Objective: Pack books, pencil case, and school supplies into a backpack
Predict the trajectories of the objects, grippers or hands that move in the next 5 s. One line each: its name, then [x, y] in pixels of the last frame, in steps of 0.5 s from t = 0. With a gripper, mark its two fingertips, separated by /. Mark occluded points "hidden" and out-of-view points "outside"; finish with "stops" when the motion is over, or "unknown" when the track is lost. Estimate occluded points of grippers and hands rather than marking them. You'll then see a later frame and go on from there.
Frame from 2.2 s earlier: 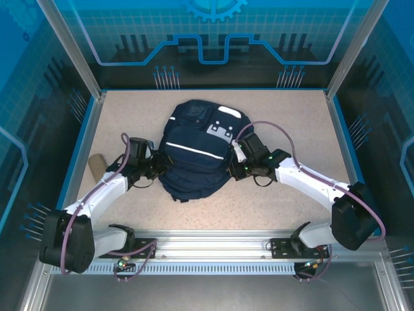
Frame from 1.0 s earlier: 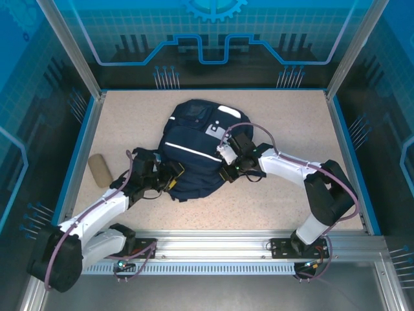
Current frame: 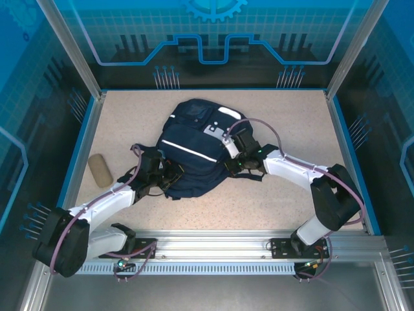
left gripper: [183, 171]/[177, 179] [182, 171]/[177, 178] [181, 171]/[177, 177] [181, 171]/[177, 177] [182, 171]/[178, 177] [185, 169]/[181, 175] [189, 167]/[184, 174] [194, 168]/[190, 175] [203, 172]/[199, 179] [211, 177]/[208, 183] [215, 177]/[213, 183]
right gripper: [225, 164]/[232, 174] [218, 160]/[224, 170] [211, 157]/[216, 166] [207, 161]/[211, 169] [205, 170]/[210, 179] [203, 172]/[209, 181] [202, 175]/[207, 183] [204, 173]/[211, 182] [212, 165]/[222, 174] [221, 156]/[234, 167] [218, 159]/[230, 168]

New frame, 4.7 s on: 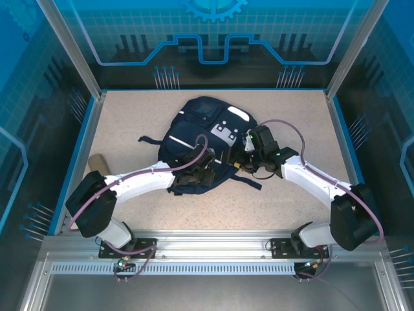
navy blue backpack: [207, 144] [207, 144] [207, 144] [207, 144] [212, 146] [217, 149] [222, 153] [223, 151] [224, 148] stops
left gripper: [213, 178]/[210, 183] [216, 176]/[214, 182] [212, 177]/[210, 183] [213, 179]/[211, 185] [206, 175]/[204, 181] [208, 173]/[206, 180] [225, 175]/[221, 185] [211, 171]/[208, 179] [201, 160]/[200, 167] [181, 155]/[176, 163] [146, 157]/[137, 167]
right gripper: [222, 155]/[235, 165] [216, 161]/[227, 170] [215, 163]/[222, 169] [217, 165]/[221, 170] [228, 156]/[237, 164] [237, 154]/[250, 166] [242, 163]/[253, 176] [248, 158]/[253, 165] [250, 155]/[253, 160] [248, 154]/[252, 159] [246, 153]/[250, 159]

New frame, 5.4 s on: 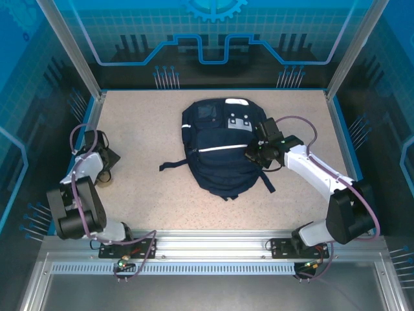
tan pencil case: [101, 170] [117, 165] [132, 160] [163, 157] [215, 159] [219, 159] [245, 150] [273, 154] [276, 159] [268, 160] [256, 156]
left gripper: [119, 157]/[105, 170] [133, 157]/[119, 168] [146, 156]/[133, 167] [173, 159]/[162, 170] [221, 168]/[213, 179] [224, 168]/[217, 179] [224, 168]/[216, 181] [229, 163]/[218, 172] [232, 167]/[220, 173] [229, 155]/[219, 162] [227, 147]/[219, 154]
right gripper: [245, 153]/[249, 158] [241, 152]/[247, 158] [238, 152]/[244, 158] [232, 147]/[240, 155] [222, 137]/[234, 148] [221, 141]/[232, 152] [251, 135]/[259, 145] [278, 141]/[286, 151] [281, 145]/[288, 155] [275, 148]/[283, 160] [263, 144]/[272, 158]

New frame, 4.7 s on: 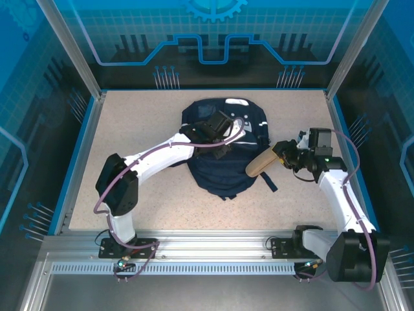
navy blue backpack: [224, 146] [218, 144] [211, 142] [209, 141] [209, 141] [205, 139] stops
tan pencil case: [265, 161] [250, 153] [236, 145] [233, 141] [223, 136] hidden hidden hidden hidden hidden hidden
left gripper: [228, 150]/[219, 158] [226, 144]/[219, 151] [224, 138]/[219, 145] [224, 136]/[219, 143] [224, 136]/[220, 143] [221, 134]/[217, 141] [228, 133]/[224, 142] [220, 128]/[218, 139] [185, 141]/[181, 153] [176, 147]/[169, 160] [167, 154]/[157, 166]
right gripper: [273, 149]/[281, 161] [257, 141]/[265, 156] [241, 133]/[250, 151] [236, 137]/[245, 154] [225, 133]/[230, 145] [219, 132]/[224, 141] [229, 132]/[237, 143] [243, 135]/[250, 144] [228, 146]/[235, 155] [202, 148]/[210, 156] [177, 150]/[185, 158]

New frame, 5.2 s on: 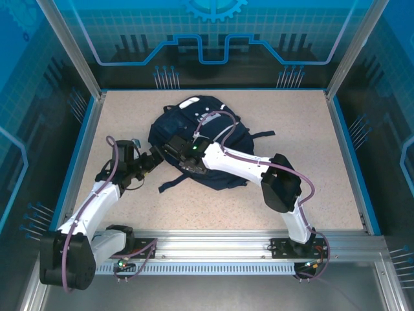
navy blue backpack: [203, 141] [204, 141] [206, 140] [207, 140] [208, 139] [215, 141] [216, 142] [217, 142] [218, 141] [218, 141] [212, 141]
left gripper: [163, 156]/[153, 168] [171, 150]/[165, 162] [185, 145]/[180, 158] [192, 145]/[186, 156] [195, 146]/[191, 154] [201, 148]/[197, 154] [201, 148]/[197, 155] [201, 148]/[197, 155] [203, 147]/[199, 154] [204, 148]/[199, 155] [198, 149]/[192, 158]
right gripper: [167, 150]/[175, 159] [171, 150]/[179, 158] [178, 148]/[185, 157] [183, 149]/[190, 157] [192, 153]/[198, 161] [181, 157]/[188, 164] [178, 156]/[185, 163] [178, 155]/[185, 163] [182, 154]/[189, 160] [193, 156]/[198, 162] [196, 158]/[201, 164]

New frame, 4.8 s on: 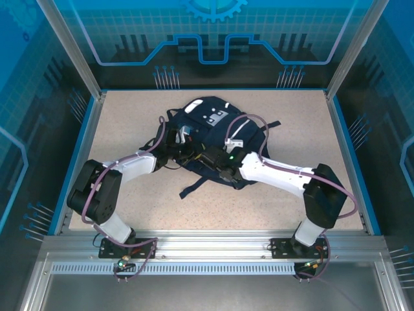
navy blue backpack: [217, 141] [203, 141] [190, 140] [190, 139] [190, 139] [190, 139] [190, 139] [187, 142] stops
left gripper: [204, 148]/[199, 155] [190, 150]/[182, 162] [176, 152]/[166, 168] [176, 152]/[168, 168] [173, 149]/[166, 163] [175, 151]/[170, 161] [175, 153]/[171, 159] [164, 149]/[160, 157] [159, 146]/[150, 165] [164, 152]/[156, 166] [160, 145]/[153, 158]
right gripper: [199, 158]/[204, 164] [191, 158]/[197, 165] [184, 157]/[190, 166] [183, 158]/[189, 167] [182, 159]/[188, 167] [182, 159]/[188, 167] [215, 149]/[219, 156] [209, 155]/[213, 162] [182, 165]/[189, 174] [185, 162]/[191, 172] [210, 148]/[214, 158]

